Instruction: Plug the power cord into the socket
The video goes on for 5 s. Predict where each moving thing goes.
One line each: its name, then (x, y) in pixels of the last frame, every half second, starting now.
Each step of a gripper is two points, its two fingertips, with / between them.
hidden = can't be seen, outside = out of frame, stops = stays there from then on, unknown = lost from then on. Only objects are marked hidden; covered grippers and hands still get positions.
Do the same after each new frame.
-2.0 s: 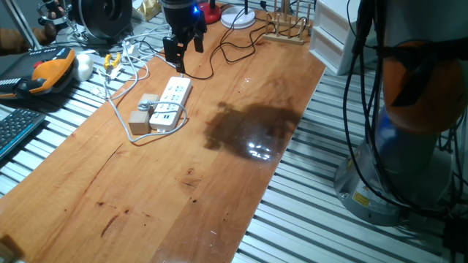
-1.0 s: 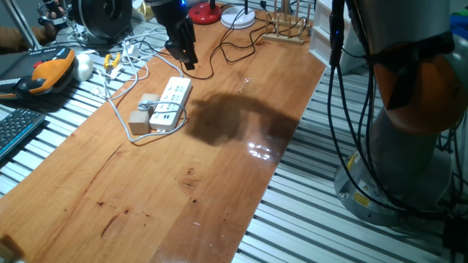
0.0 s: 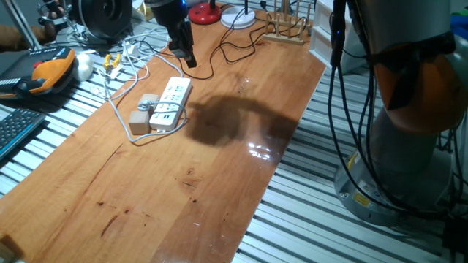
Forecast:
gripper: (192, 65)/(192, 65) (192, 65)/(192, 65) (192, 66)/(192, 66) (192, 65)/(192, 65) (178, 71)/(179, 68) (165, 77)/(166, 75) (165, 76)/(165, 76) (161, 78)/(162, 77) (144, 88)/(150, 78) (138, 96)/(144, 85) (138, 102)/(144, 92)

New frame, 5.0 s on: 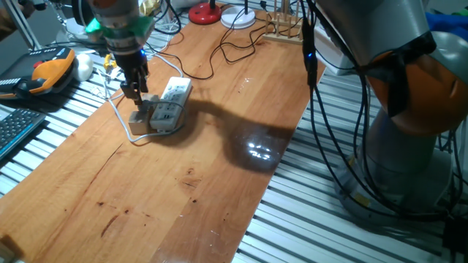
grey power cord plug: (144, 107) (144, 107) (144, 107) (144, 107) (144, 107) (144, 107) (144, 107) (146, 98) (154, 89) (166, 87) (169, 88)
gripper: (138, 103)/(143, 92) (140, 105)/(145, 94) (141, 108)/(146, 97) (142, 107)/(145, 101) (142, 108)/(145, 102) (142, 108)/(145, 102) (142, 107)/(144, 103) (144, 97)/(147, 93) (157, 90)/(159, 85) (165, 87)/(167, 82) (168, 88)/(170, 84)

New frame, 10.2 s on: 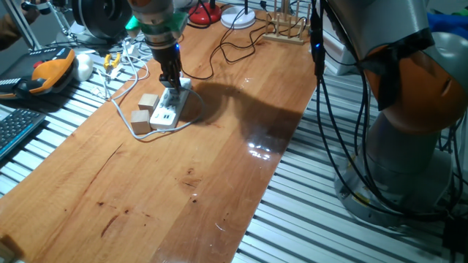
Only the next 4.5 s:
gripper: (175, 92)/(177, 88) (174, 93)/(176, 88) (173, 94)/(175, 89) (174, 97)/(176, 93) (173, 97)/(175, 92) (173, 98)/(175, 94) (171, 99)/(176, 90) (174, 91)/(178, 84) (179, 71)/(179, 71) (177, 55)/(177, 55)

